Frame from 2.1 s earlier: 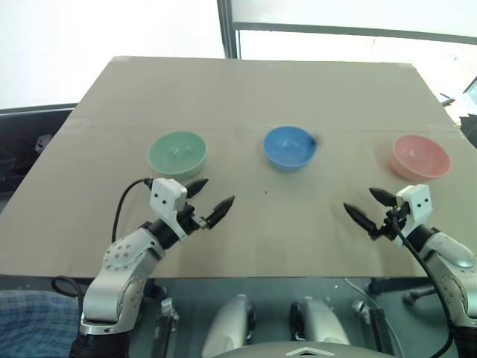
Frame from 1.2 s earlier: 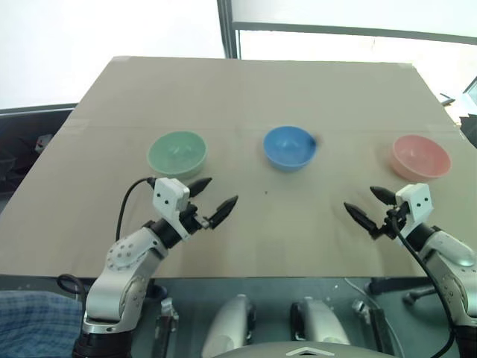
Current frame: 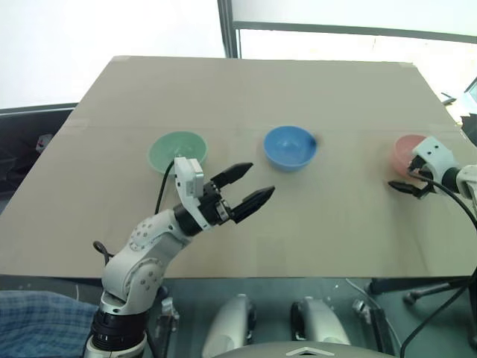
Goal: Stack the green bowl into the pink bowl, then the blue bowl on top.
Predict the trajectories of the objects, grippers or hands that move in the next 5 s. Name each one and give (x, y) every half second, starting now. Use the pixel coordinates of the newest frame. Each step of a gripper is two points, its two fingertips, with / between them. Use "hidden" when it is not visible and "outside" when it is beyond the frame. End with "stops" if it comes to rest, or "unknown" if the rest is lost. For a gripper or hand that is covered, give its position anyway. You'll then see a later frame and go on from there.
pink bowl: (420, 158) (415, 156) (372, 171) (316, 197) (313, 198) stops
green bowl: (177, 155) (177, 155) (177, 155) (177, 155) (177, 155) (177, 155) (177, 155) (176, 155) (186, 156) (227, 159) (269, 162)
left gripper: (253, 163)/(275, 186) (250, 165)/(272, 188) (239, 172)/(261, 194) (209, 176)/(232, 196) (199, 163)/(224, 184) (189, 150)/(216, 172) (173, 152)/(199, 174) (181, 164)/(205, 185) (190, 166)/(212, 186) (228, 177)/(243, 193) (267, 189)/(274, 200)
right gripper: (408, 165)/(387, 183) (399, 165)/(393, 173) (362, 185)/(357, 192) (316, 210)/(311, 220) (338, 180)/(328, 198) (359, 151)/(344, 177) (388, 132)/(368, 162) (393, 139)/(376, 172) (389, 143)/(375, 179) stops

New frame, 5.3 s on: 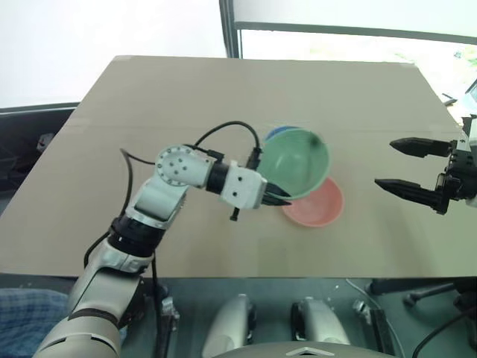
pink bowl: (312, 199) (314, 201) (310, 200) (307, 198) (305, 198) (304, 198) (303, 198) (303, 200) (308, 206) (311, 209) (311, 209)
green bowl: (294, 164) (311, 188) (312, 197) (308, 195) (306, 194) (304, 194) (304, 194) (304, 195) (309, 202) (311, 205) (312, 205)
blue bowl: (289, 148) (289, 148) (287, 148) (285, 148) (284, 148) (283, 148) (282, 148) (283, 150) (284, 152) (290, 108) (302, 121)
left gripper: (291, 196)/(292, 204) (313, 190)/(303, 218) (283, 144)/(285, 181) (225, 129)/(242, 158) (208, 139)/(227, 165) (192, 149)/(213, 172) (193, 148)/(215, 173) (197, 148)/(218, 174) (201, 148)/(221, 174) (207, 147)/(227, 174) (219, 151)/(235, 179)
right gripper: (389, 143)/(374, 181) (389, 144)/(374, 181) (386, 143)/(368, 179) (372, 136)/(352, 167) (353, 134)/(331, 154) (334, 132)/(310, 141) (315, 135)/(291, 144) (301, 146)/(294, 149) (301, 141)/(297, 142) (308, 92)/(305, 94) (321, 95)/(315, 102)

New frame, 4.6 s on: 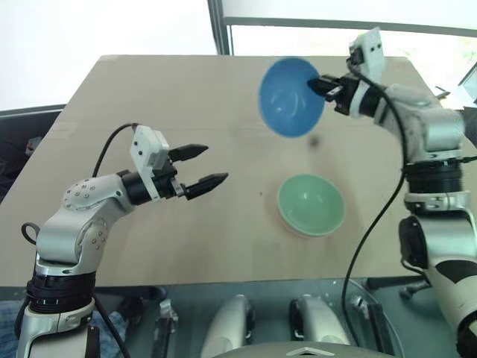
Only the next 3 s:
blue bowl: (291, 97) (304, 128) (311, 164) (317, 200) stops
left gripper: (209, 147)/(228, 174) (221, 152)/(237, 180) (232, 156)/(245, 186) (244, 160)/(253, 192) (233, 160)/(245, 194) (221, 161)/(236, 194) (217, 162)/(233, 194)
right gripper: (310, 81)/(306, 83) (323, 101)/(316, 109) (333, 131)/(322, 146) (344, 160)/(328, 183) (378, 167)/(362, 193) (405, 172)/(389, 204) (416, 174)/(401, 209)

